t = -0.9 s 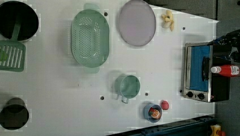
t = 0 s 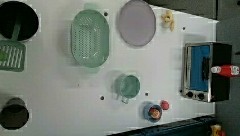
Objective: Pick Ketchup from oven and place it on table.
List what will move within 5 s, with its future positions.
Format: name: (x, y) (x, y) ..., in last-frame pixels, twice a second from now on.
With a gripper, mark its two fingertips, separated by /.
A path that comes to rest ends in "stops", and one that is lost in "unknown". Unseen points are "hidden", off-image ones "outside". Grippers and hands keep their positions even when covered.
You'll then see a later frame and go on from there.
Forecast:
red ketchup bottle: (226, 70) (226, 70) (226, 70) (226, 71) (226, 72) (233, 64) (235, 48) (207, 47) (170, 64) (161, 66) (156, 67)
black robot gripper: outside outside outside (233, 64)/(232, 81) (231, 65)/(230, 79) outside outside (202, 36)/(209, 51) (172, 52)/(177, 65) (163, 55)/(169, 67) (158, 58)/(166, 70)

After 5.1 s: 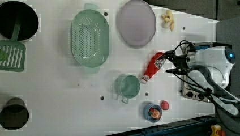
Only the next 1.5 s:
black robot gripper: (157, 59)/(166, 71) (205, 32)/(214, 52) (212, 32)/(220, 51) (213, 34)/(221, 53)

